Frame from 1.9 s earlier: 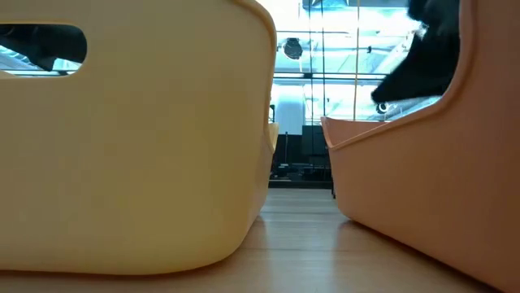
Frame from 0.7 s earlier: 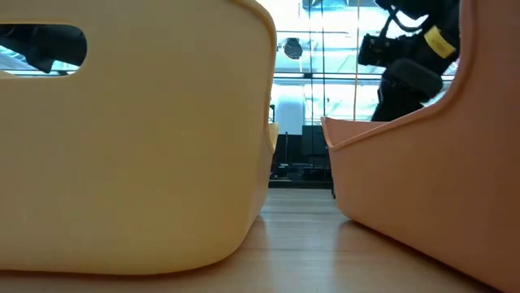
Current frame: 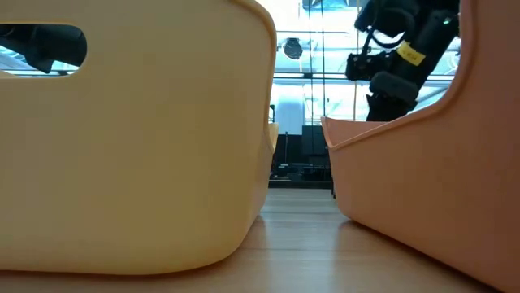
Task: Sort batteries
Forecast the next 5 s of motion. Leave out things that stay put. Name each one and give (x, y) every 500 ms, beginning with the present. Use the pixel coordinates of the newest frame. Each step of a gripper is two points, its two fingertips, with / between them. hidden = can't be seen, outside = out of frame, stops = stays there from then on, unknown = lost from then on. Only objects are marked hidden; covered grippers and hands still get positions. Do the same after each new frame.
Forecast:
right gripper: (363, 168)/(373, 171) (360, 178)/(370, 180) (358, 188)/(367, 190) (356, 184)/(366, 187) (356, 160)/(366, 164) (371, 43)/(390, 37) (356, 76)/(368, 64) (334, 125)/(339, 132) (343, 174)/(349, 180) (349, 177)/(357, 182) (327, 188)/(341, 194)

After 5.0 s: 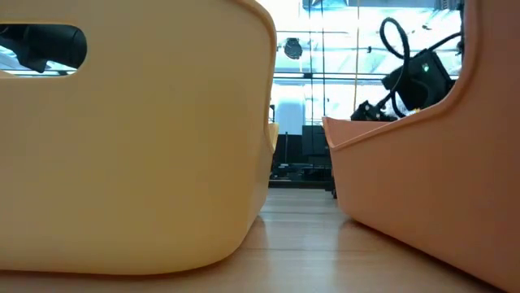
left gripper: (115, 88)/(98, 94) (115, 88)/(98, 94) (114, 86)/(97, 92) (113, 85)/(97, 91) (113, 85)/(97, 91) (113, 85)/(97, 91) (113, 85)/(97, 91) (113, 85)/(97, 91) (113, 85)/(97, 91) (115, 84)/(99, 90) (127, 81)/(109, 88)
right gripper: (327, 188)/(341, 194) (323, 191)/(338, 195) (342, 74)/(370, 60) (374, 70)/(402, 43) (338, 122)/(337, 113) (342, 165)/(349, 167) (333, 185)/(346, 189) (368, 116)/(396, 104) (392, 42)/(436, 13) (344, 30)/(388, 0) (334, 30)/(362, 6)

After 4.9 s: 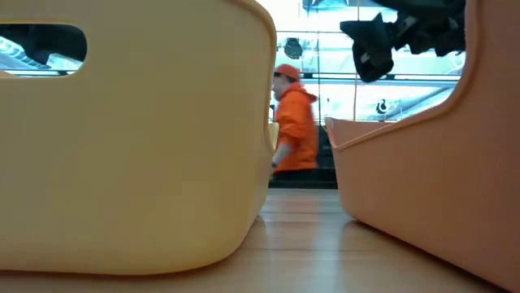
left gripper: (120, 81)/(104, 87) (145, 81)/(125, 89) (161, 84)/(141, 92) (167, 87)/(146, 95) (167, 88)/(146, 96) (167, 88)/(146, 96) (165, 84)/(145, 93) (162, 77)/(142, 86) (160, 72)/(140, 82) (162, 67)/(133, 77) (166, 58)/(123, 70)
right gripper: (340, 25)/(372, 0) (319, 43)/(335, 24) (313, 73)/(326, 59) (314, 84)/(328, 71) (316, 87)/(331, 73) (316, 87)/(330, 73) (315, 85)/(329, 71) (317, 79)/(332, 63) (318, 74)/(335, 56) (332, 63)/(354, 48) (356, 46)/(388, 33)

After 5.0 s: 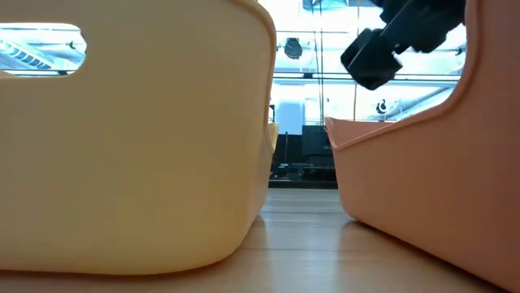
left gripper: (167, 57)/(122, 69) (162, 110)/(122, 118) (142, 142)/(126, 142) (134, 141)/(124, 141) (141, 136)/(123, 136) (150, 118)/(123, 119) (150, 86)/(124, 91) (150, 61)/(126, 69) (147, 59)/(124, 69) (143, 58)/(123, 69) (142, 71)/(122, 83)
right gripper: (357, 45)/(390, 33) (378, 130)/(400, 106) (427, 163)/(443, 163) (433, 167)/(443, 167) (399, 159)/(409, 155) (372, 133)/(383, 121) (362, 96)/(375, 82) (358, 65)/(371, 50) (377, 58)/(386, 48) (396, 52)/(401, 46) (403, 71)/(406, 68)

